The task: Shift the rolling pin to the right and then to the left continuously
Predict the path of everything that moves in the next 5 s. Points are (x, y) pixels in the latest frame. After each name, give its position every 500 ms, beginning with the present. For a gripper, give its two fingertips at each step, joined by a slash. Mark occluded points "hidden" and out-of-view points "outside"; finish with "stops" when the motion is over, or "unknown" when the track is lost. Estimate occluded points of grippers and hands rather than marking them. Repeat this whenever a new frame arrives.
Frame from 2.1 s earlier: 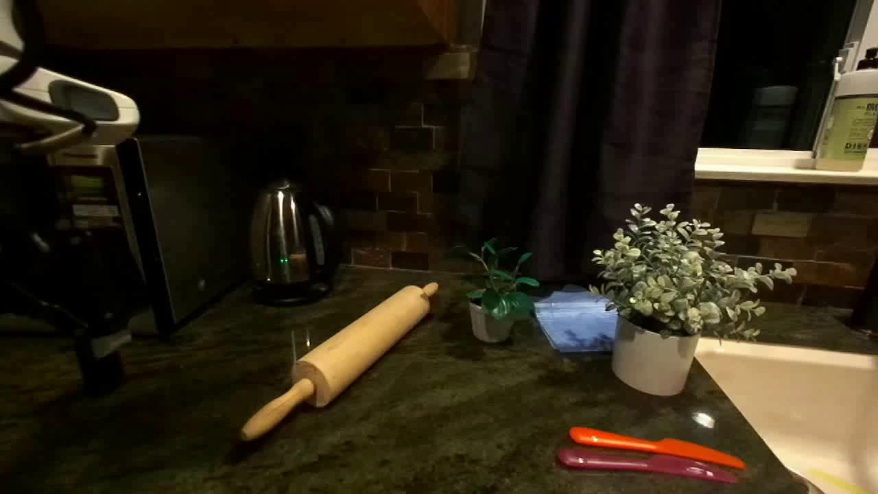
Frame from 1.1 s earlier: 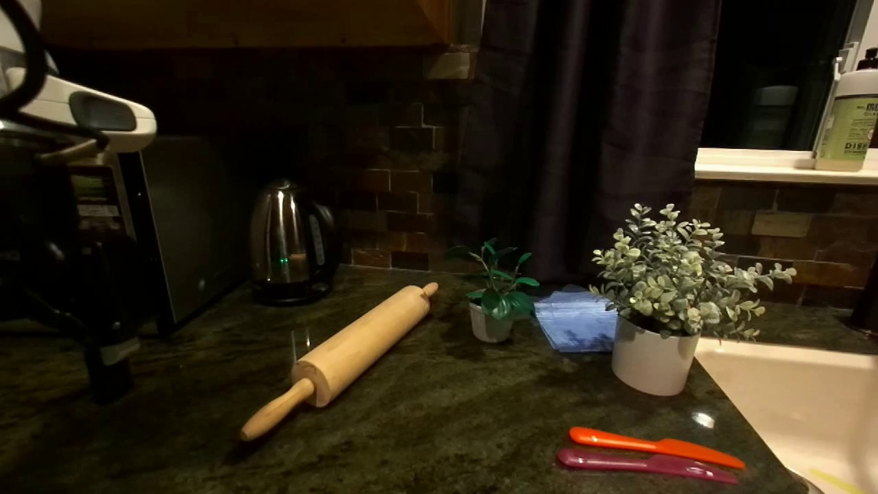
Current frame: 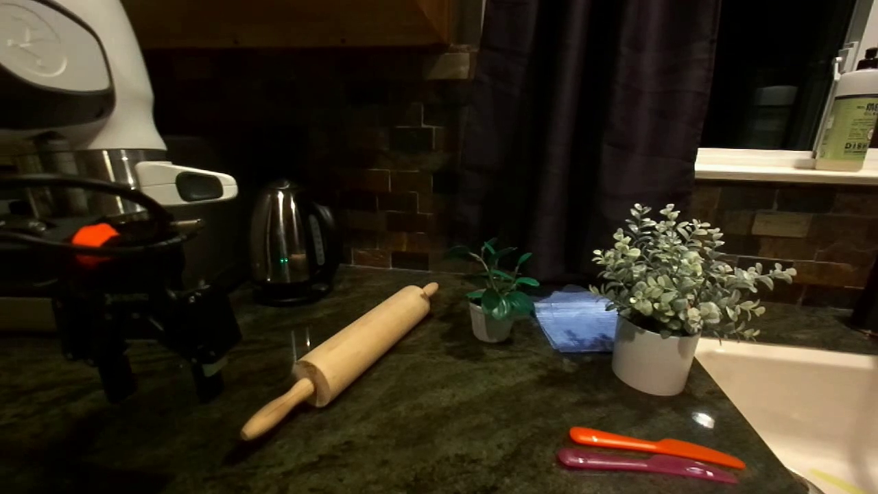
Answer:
wooden rolling pin: (355, 350) (355, 350) (355, 350) (355, 350) (355, 350) (353, 349) (348, 347) (338, 344) (321, 342) (306, 339) (303, 338)
gripper: (213, 397)/(128, 398) (253, 388)/(179, 381) (261, 394)/(192, 385) (270, 398)/(204, 386) (270, 398)/(204, 386) (284, 396)/(222, 383) (279, 413)/(248, 405) (277, 418)/(259, 413) (264, 414)/(245, 410) (241, 408)/(221, 406) (226, 406)/(206, 405)

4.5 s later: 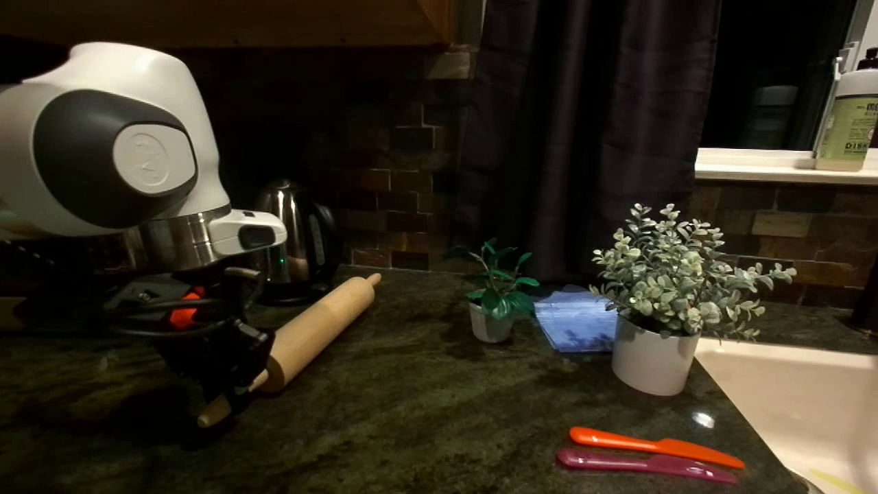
wooden rolling pin: (306, 339) (304, 338) (301, 338) (319, 342) (350, 350) (367, 353) (349, 348) (323, 347) (307, 350) (292, 353) (302, 355)
gripper: (242, 409)/(223, 407) (226, 406)/(206, 405) (228, 407)/(208, 405) (254, 419)/(237, 412) (264, 428)/(252, 416) (260, 425)/(251, 411) (257, 423)/(243, 413) (251, 427)/(232, 423) (248, 432)/(224, 433) (242, 437)/(217, 441) (244, 440)/(221, 443)

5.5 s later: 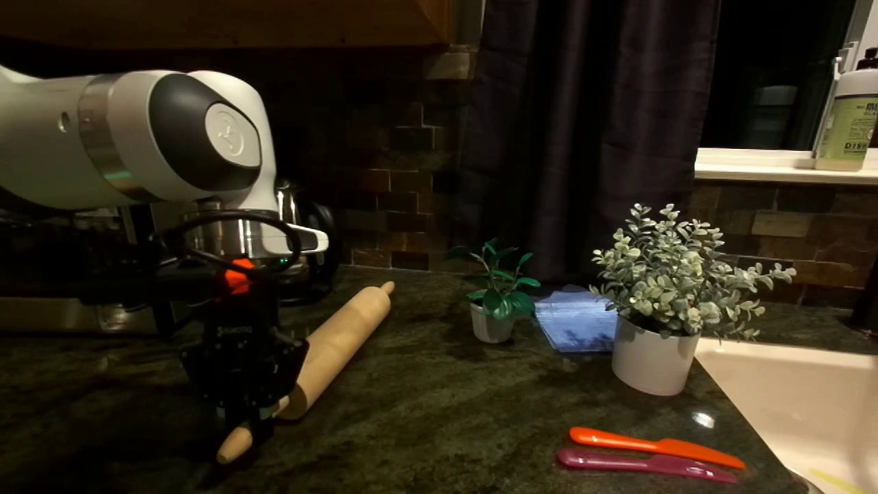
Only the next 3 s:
wooden rolling pin: (325, 355) (356, 361) (359, 362) (355, 360) (339, 351) (320, 342) (301, 333)
gripper: (265, 442)/(243, 442) (273, 445)/(256, 440) (268, 445)/(252, 437) (285, 433)/(242, 416) (279, 352)/(228, 344) (269, 309)/(225, 299) (260, 278)/(215, 268)

